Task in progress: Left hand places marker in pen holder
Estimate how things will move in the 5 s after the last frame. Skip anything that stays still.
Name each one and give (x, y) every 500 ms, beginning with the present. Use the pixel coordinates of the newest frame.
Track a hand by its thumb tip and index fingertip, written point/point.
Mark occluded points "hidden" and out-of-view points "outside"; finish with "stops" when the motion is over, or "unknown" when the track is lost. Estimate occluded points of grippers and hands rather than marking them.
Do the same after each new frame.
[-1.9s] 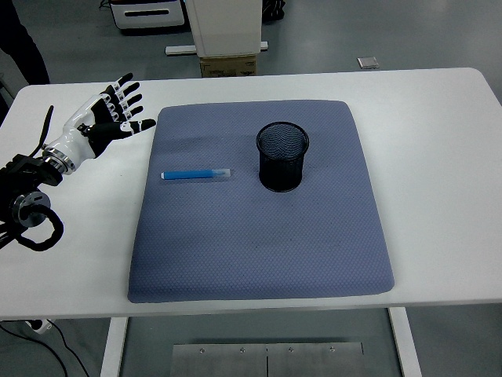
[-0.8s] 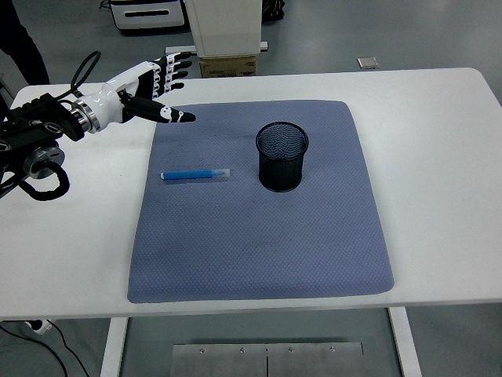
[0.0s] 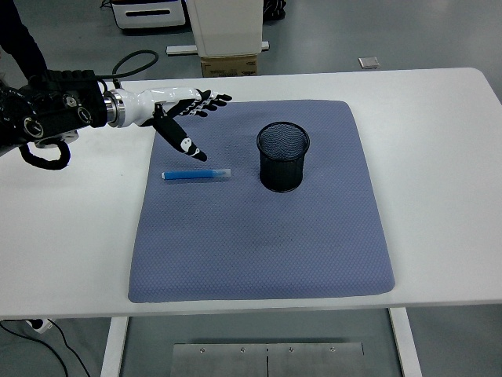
blue marker: (195, 174) (195, 174) (195, 174) (195, 174) (195, 174) (195, 174) (195, 174) (195, 174) (195, 177) (195, 182) (194, 185)
black and white robot hand: (206, 159)/(231, 98) (193, 177)/(227, 120) (180, 191)/(219, 141) (174, 197)/(217, 153) (177, 197)/(223, 156) (178, 201)/(225, 161) (176, 201)/(224, 163) (177, 200)/(223, 164) (183, 198)/(221, 170) (187, 194)/(216, 177) (188, 192)/(210, 182)

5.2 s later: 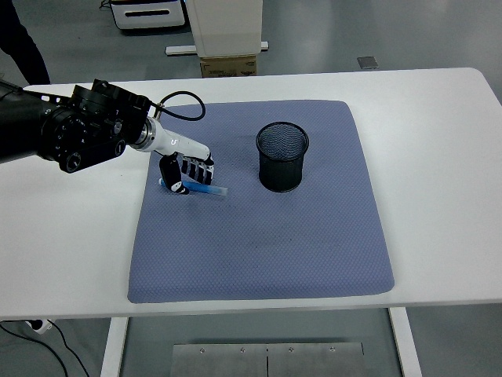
blue marker: (193, 187) (193, 188) (193, 191) (192, 193) (192, 194) (191, 194) (189, 188) (196, 172) (217, 149) (259, 131) (296, 128)
black and white robot hand: (188, 192)/(208, 184) (188, 191)/(203, 187) (187, 189)/(199, 190) (187, 193)/(203, 192) (188, 199)/(208, 196) (189, 200)/(203, 200) (188, 195)/(200, 196) (193, 180)/(207, 181) (214, 160)/(230, 159) (253, 142)/(274, 137) (290, 138)/(313, 129)

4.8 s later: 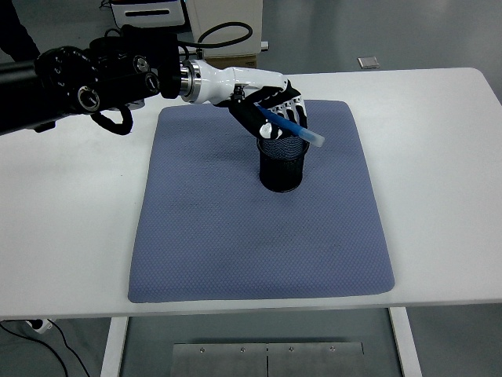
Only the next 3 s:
blue marker: (288, 124) (305, 132) (315, 130) (284, 152) stops
black and white robot hand: (281, 134)/(304, 128) (300, 142)/(323, 130) (307, 141)/(330, 123) (320, 145)/(336, 92) (287, 99)/(294, 33) (236, 87)/(228, 31) (174, 74)/(150, 32)

